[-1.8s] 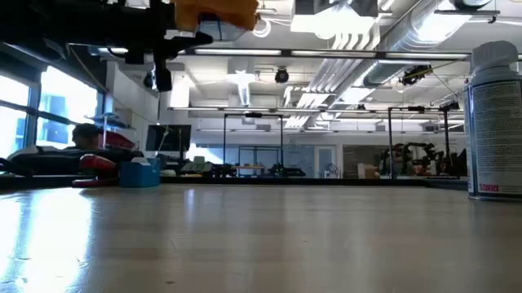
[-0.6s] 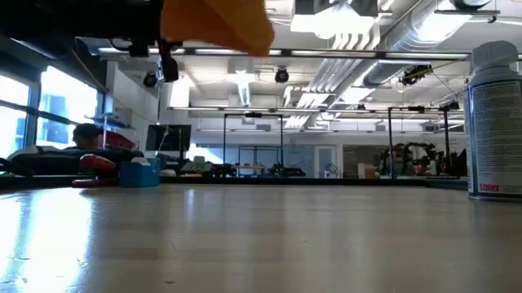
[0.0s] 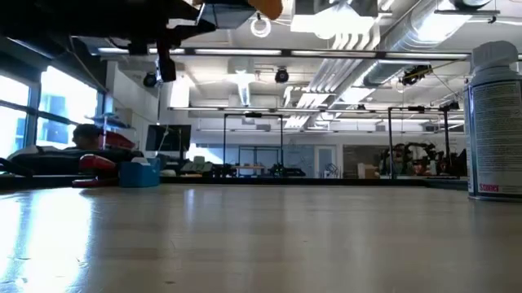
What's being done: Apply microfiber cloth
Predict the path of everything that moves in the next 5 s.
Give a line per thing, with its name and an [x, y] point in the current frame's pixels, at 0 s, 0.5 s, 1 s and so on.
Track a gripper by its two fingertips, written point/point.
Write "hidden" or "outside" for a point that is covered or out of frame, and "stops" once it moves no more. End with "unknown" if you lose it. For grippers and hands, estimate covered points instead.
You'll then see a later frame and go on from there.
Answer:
black smartphone: [226, 10] [226, 7] [226, 4] [226, 2] [224, 1] [223, 0] [222, 0] [223, 0] [223, 0] hidden hidden
left gripper: [217, 27]/[201, 14] [218, 22]/[203, 9] [218, 18]/[205, 5] [219, 13]/[207, 1] [217, 12]/[205, 1] [216, 12]/[202, 0] [215, 10]/[201, 0] [214, 8]/[202, 0] [214, 6]/[202, 0] outside outside

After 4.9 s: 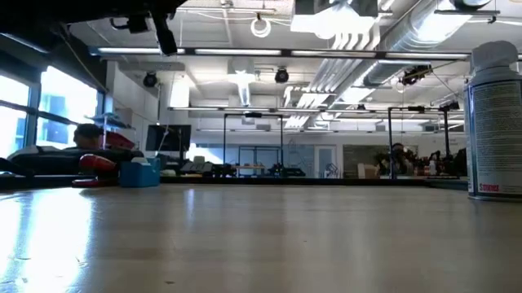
orange microfiber cloth: hidden [232, 2] [250, 3] [273, 35] [286, 100] [275, 128] [241, 134] [232, 154] [226, 165] stops
black smartphone: hidden hidden hidden hidden [211, 9] [200, 12] [194, 6] hidden hidden hidden hidden
right gripper: outside outside outside outside [278, 67]/[282, 61] [279, 69]/[284, 67] [273, 42]/[281, 46] outside outside outside outside

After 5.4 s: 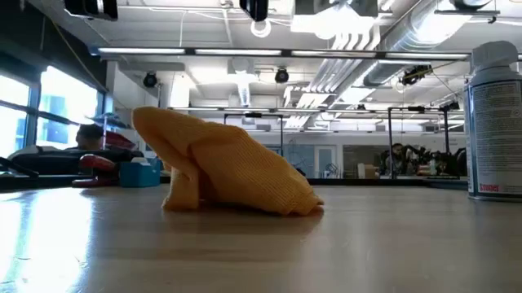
black smartphone: hidden hidden hidden hidden hidden [215, 4] [216, 5] [217, 6] [199, 5] [160, 6] [146, 31]

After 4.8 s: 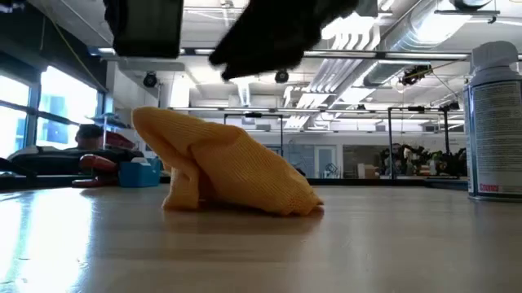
orange microfiber cloth: [226, 165] [226, 165] [224, 97] [223, 28] [184, 14] [165, 20] [147, 10] [142, 10] [144, 10] [150, 9] [147, 5]
black smartphone: [150, 15] [140, 55] [161, 51] [181, 47] [191, 26] hidden [200, 1] hidden hidden hidden hidden
left gripper: outside [162, 17]/[153, 21] [175, 22]/[166, 22] [187, 28]/[179, 22] [191, 16]/[184, 8] outside outside outside outside outside outside
right gripper: [210, 61]/[223, 78] [199, 166]/[206, 158] outside outside outside outside outside outside outside outside outside

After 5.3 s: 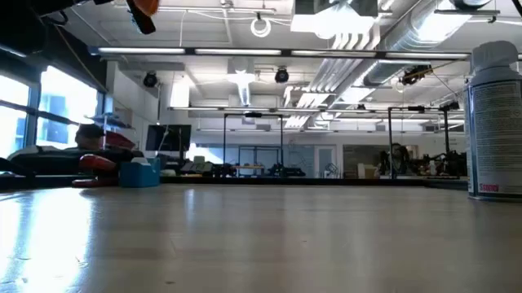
orange microfiber cloth: [145, 2] hidden [135, 2] [137, 4] hidden hidden [135, 2] [130, 1] [122, 3] [112, 11] hidden

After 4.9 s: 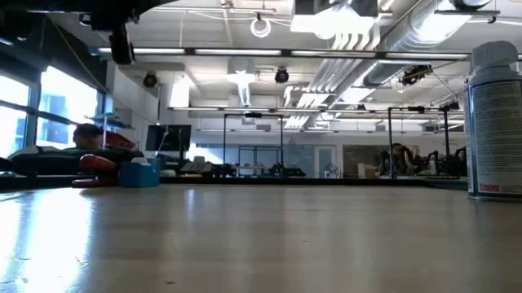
orange microfiber cloth: hidden hidden hidden [189, 4] [250, 7] [230, 1] [221, 2] [226, 3] [230, 3] [241, 2] [253, 1]
left gripper: outside outside outside outside [204, 4]/[195, 0] [212, 18]/[204, 3] [210, 21]/[204, 5] [212, 15]/[206, 3] [214, 9]/[207, 0] [215, 6]/[207, 0] [215, 4]/[206, 0]

